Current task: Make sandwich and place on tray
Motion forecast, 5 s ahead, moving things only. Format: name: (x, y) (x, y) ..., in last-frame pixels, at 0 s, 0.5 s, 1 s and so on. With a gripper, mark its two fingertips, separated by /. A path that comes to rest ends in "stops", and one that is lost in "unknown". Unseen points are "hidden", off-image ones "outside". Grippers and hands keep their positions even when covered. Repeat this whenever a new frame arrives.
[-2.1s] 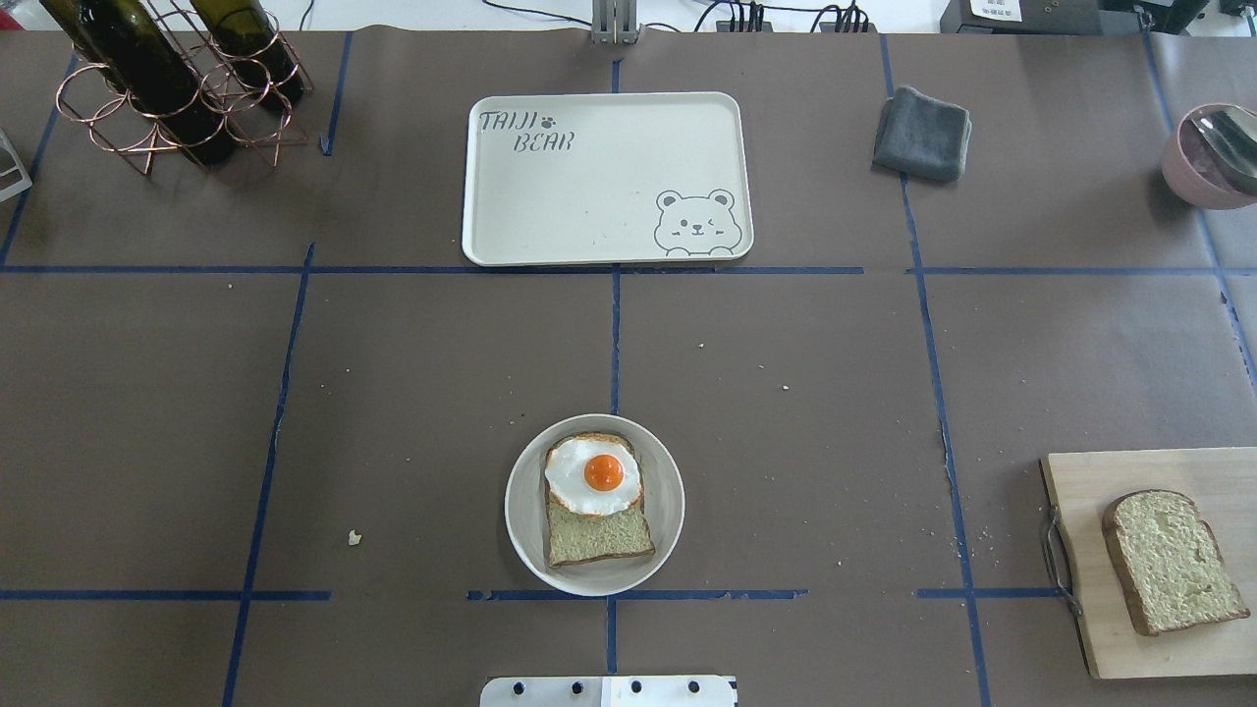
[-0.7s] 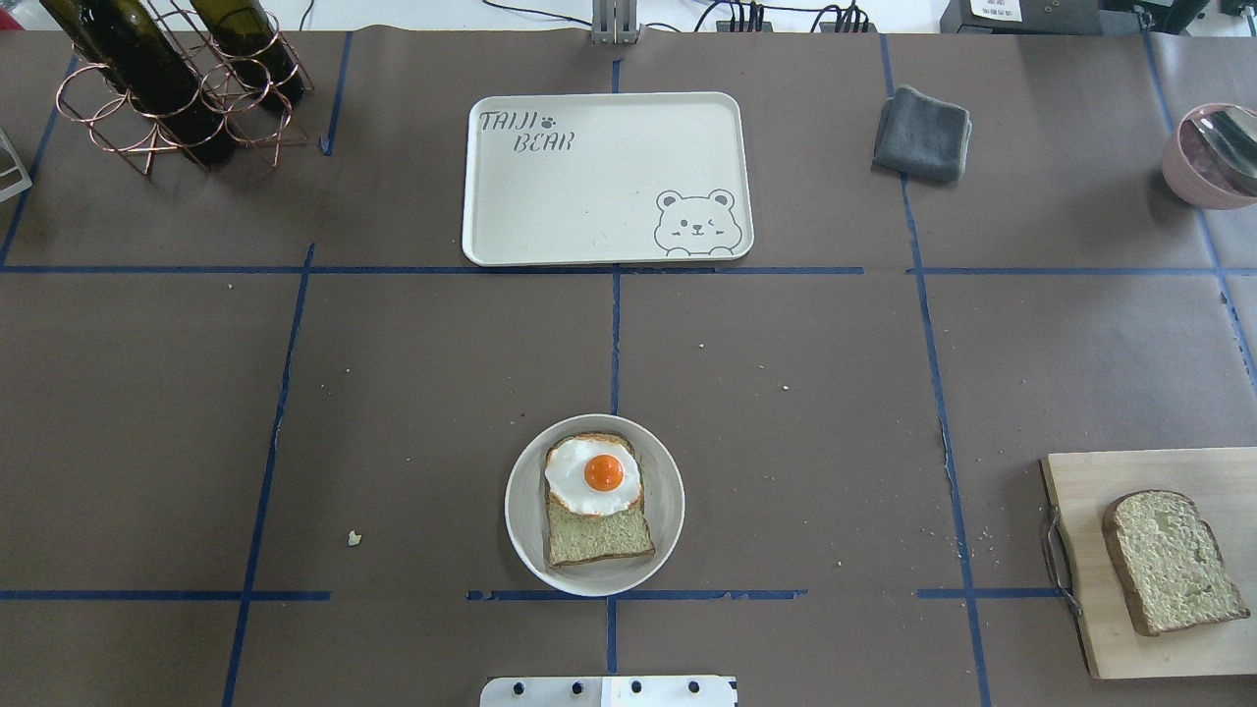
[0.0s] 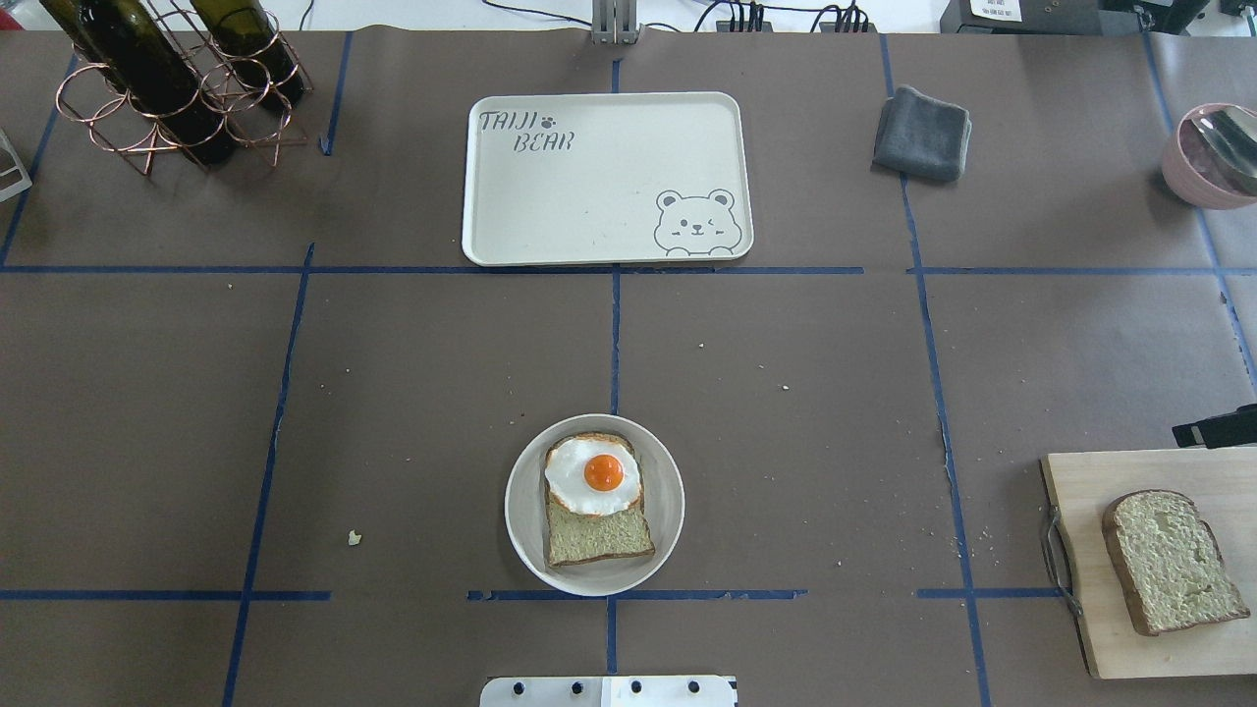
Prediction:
plain bread slice: (1173, 562) (1173, 562) (1173, 562) (1173, 562) (1173, 562) (1147, 545) (1115, 524) (1056, 486) (912, 416) (720, 437) (625, 471)
robot's right gripper: (1179, 436)/(1239, 420) (1176, 485)/(1223, 469) (1180, 506)/(1215, 493) (1175, 517)/(1206, 505) (1185, 516)/(1191, 513) (1186, 520)/(1189, 519) (1159, 500)/(1161, 499) (1085, 435)/(1086, 434) (945, 360)/(947, 360) (746, 389)/(748, 389) (648, 432)/(651, 432)

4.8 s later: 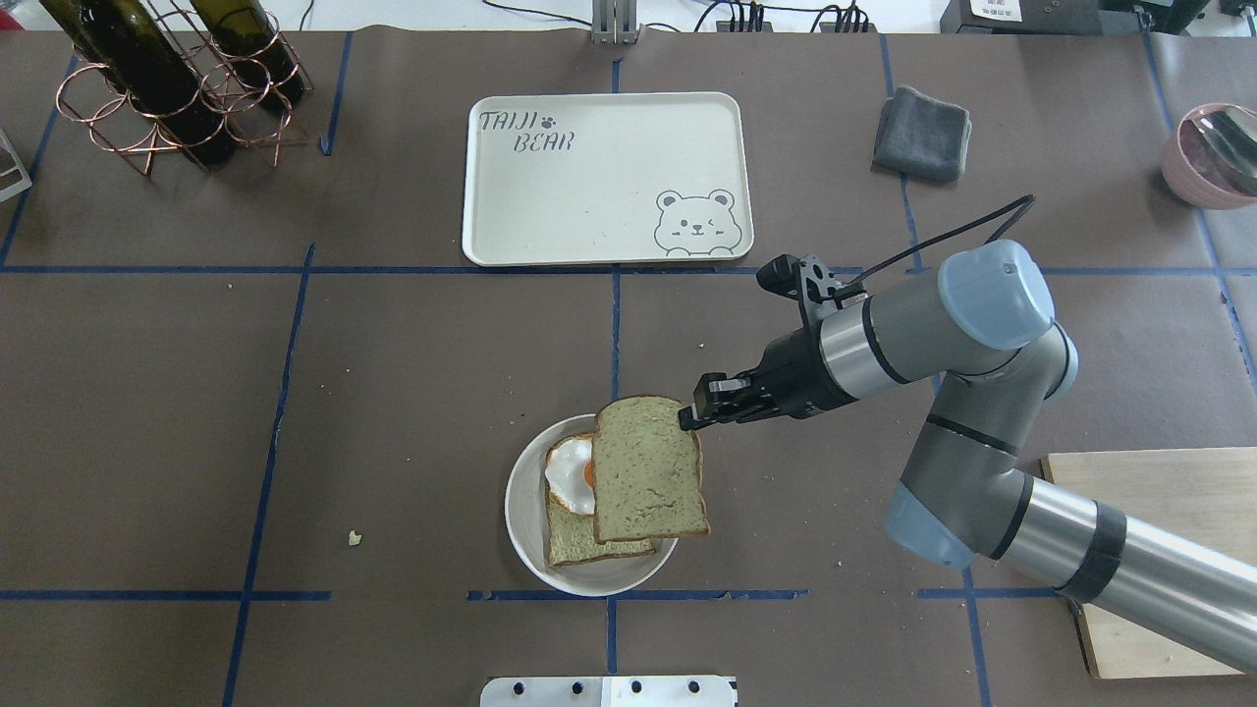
plain bread slice: (648, 469) (599, 473) (591, 479) stops
robot's left gripper: outside outside outside outside outside outside outside outside outside (131, 308)/(178, 334) (312, 398)/(371, 405)
robot's right gripper: (685, 419)/(688, 419) (628, 431)/(631, 431) (623, 440)/(626, 440) (625, 445)/(631, 446) (638, 401)/(681, 406) (711, 317)/(773, 328) (871, 267)/(930, 264) (1086, 269)/(1140, 253) outside outside outside

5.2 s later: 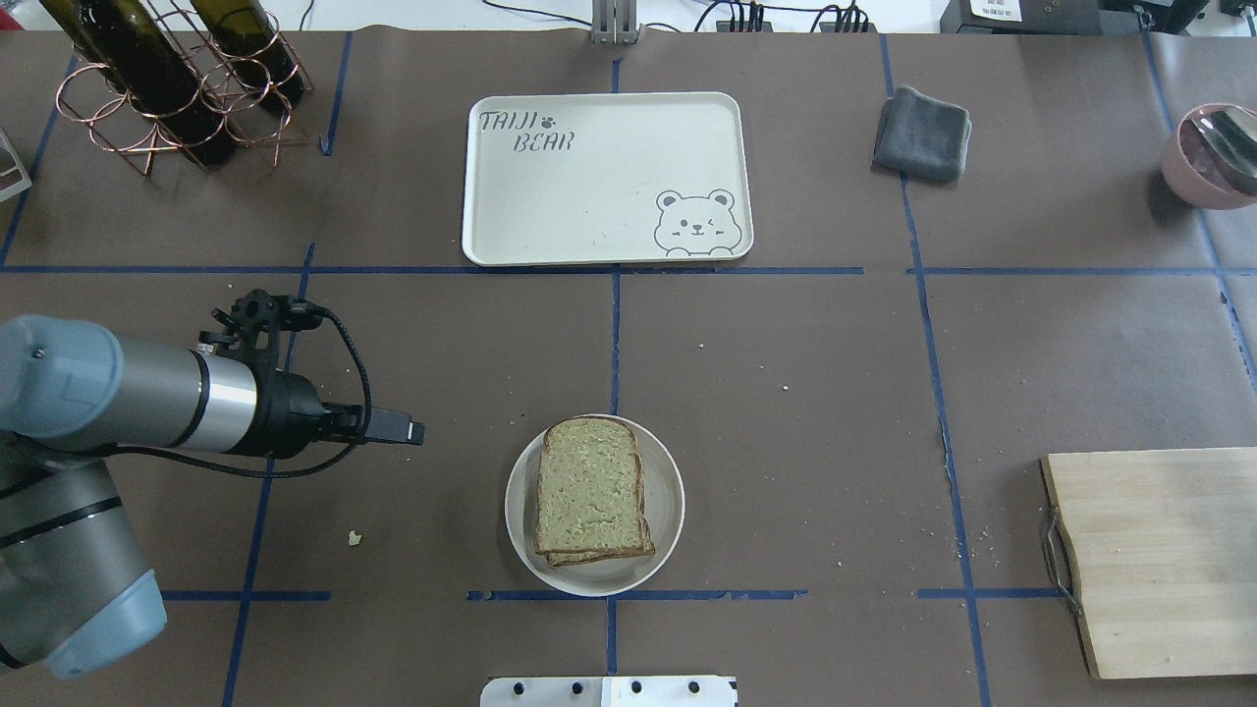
plain bread slice: (589, 487) (589, 487) (603, 490) (609, 491) (611, 491) (612, 477) (606, 391) (628, 232) (628, 146) stops
round white plate: (595, 505) (595, 505) (603, 505) (607, 505) (609, 505) (608, 489) (601, 405) (613, 247) (613, 160) stops
bread slice with egg topping: (597, 503) (597, 503) (605, 501) (609, 501) (611, 501) (611, 485) (604, 403) (617, 245) (617, 158) stops
robot's left gripper: (363, 430)/(424, 433) (460, 469)/(515, 465) (510, 496)/(550, 493) (525, 498)/(538, 497) (526, 499)/(535, 499) (531, 497)/(534, 497) (515, 402)/(519, 402) (531, 242)/(534, 241) (537, 146)/(541, 146) (529, 148)/(532, 148) (539, 157)/(544, 156)

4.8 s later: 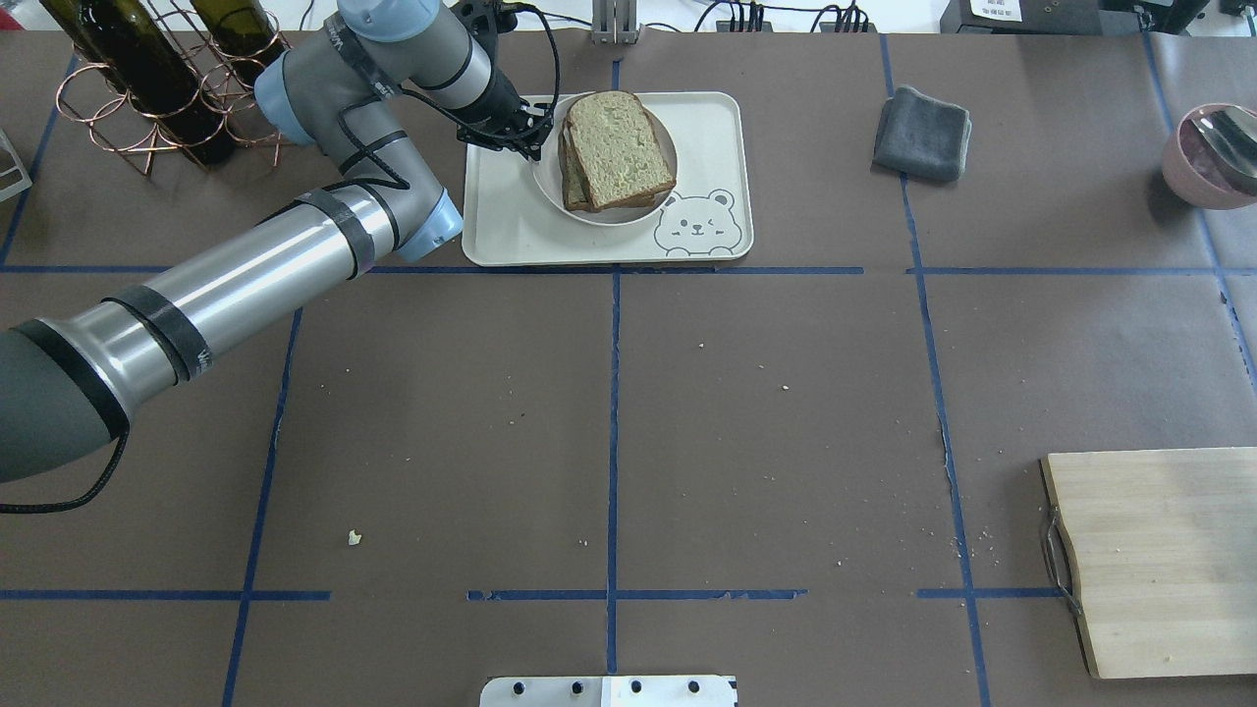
robot's left gripper: (534, 155)/(537, 155) (539, 152)/(554, 150) (497, 121)/(556, 116) (385, 146)/(454, 153) (108, 100)/(185, 135) outside outside outside stops

